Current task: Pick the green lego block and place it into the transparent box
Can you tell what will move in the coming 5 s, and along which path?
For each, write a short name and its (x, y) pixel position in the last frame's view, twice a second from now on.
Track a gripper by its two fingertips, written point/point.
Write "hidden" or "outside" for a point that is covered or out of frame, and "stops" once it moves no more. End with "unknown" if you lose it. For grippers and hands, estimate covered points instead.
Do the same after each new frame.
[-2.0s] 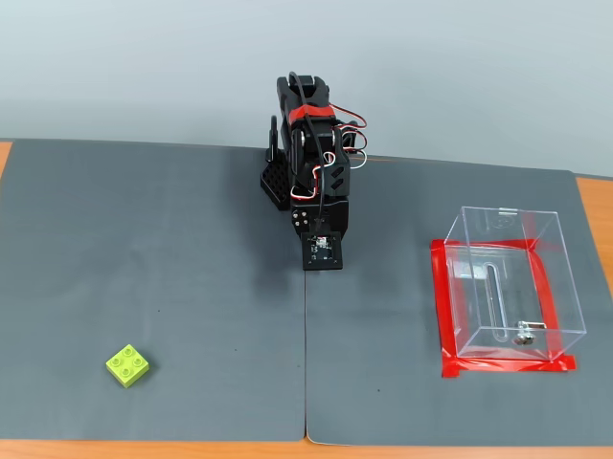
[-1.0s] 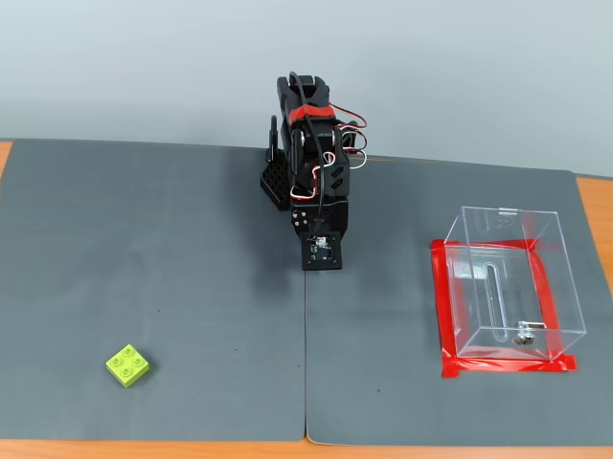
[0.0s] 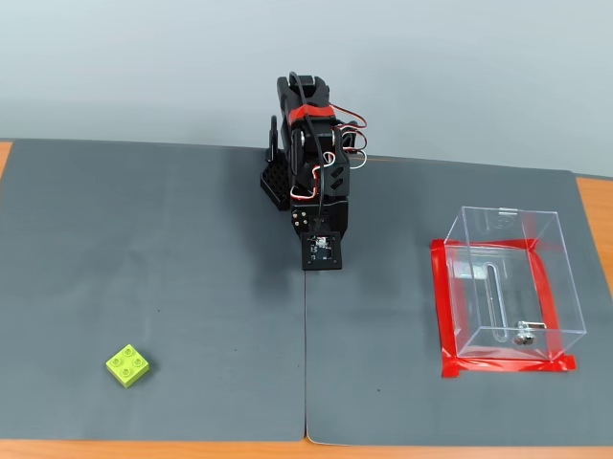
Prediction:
gripper: (320, 270)/(320, 270) (320, 270)/(320, 270) (319, 271)/(319, 271) (303, 268)/(303, 268) (275, 274)/(275, 274) (231, 284)/(231, 284) (174, 302)/(174, 302) (156, 324)/(156, 324) (160, 329)/(129, 309) (153, 347)/(119, 325) (134, 369)/(100, 346)

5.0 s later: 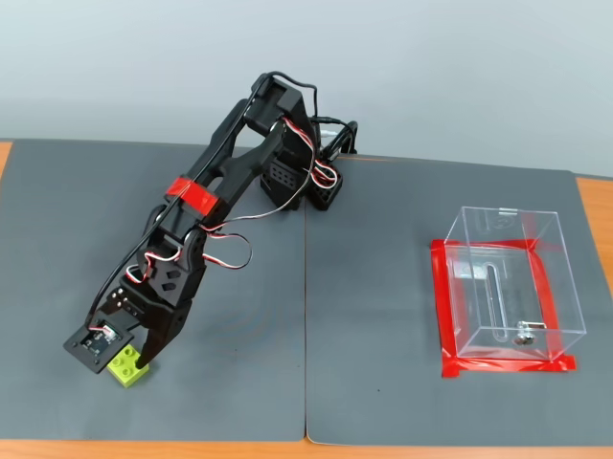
green lego block: (127, 366) (128, 367) (129, 368) (130, 370) (130, 370) (128, 369) (116, 364) (177, 342) (349, 357) (478, 308) (542, 272)
gripper: (135, 367)/(102, 345) (140, 376)/(107, 355) (144, 377)/(112, 356) (144, 378)/(126, 366) (144, 378)/(128, 367) (141, 377)/(125, 367) (131, 370)/(113, 358) (202, 350)/(179, 342) (372, 354)/(347, 357) (512, 301)/(496, 313) (558, 251)/(550, 265)

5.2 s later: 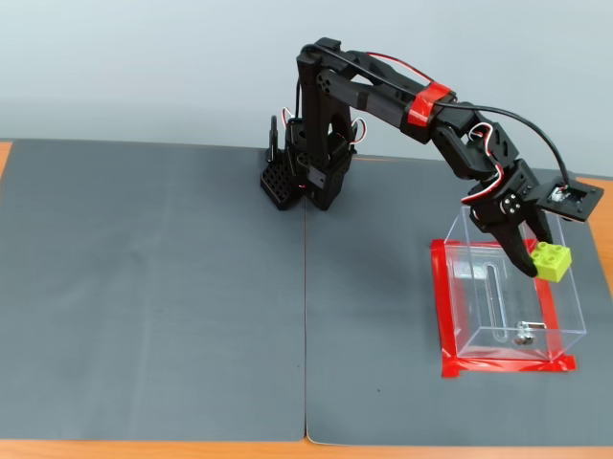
green lego block: (550, 261) (532, 264) (497, 298) stops
gripper: (553, 253)/(545, 266) (535, 255)/(528, 269) (535, 254)/(523, 279) (519, 276)/(519, 276) (406, 308)/(406, 308) (351, 279)/(351, 279) (333, 268)/(333, 268) (325, 279)/(325, 279) (321, 292)/(321, 292) (316, 273)/(316, 273) (316, 271)/(316, 271)

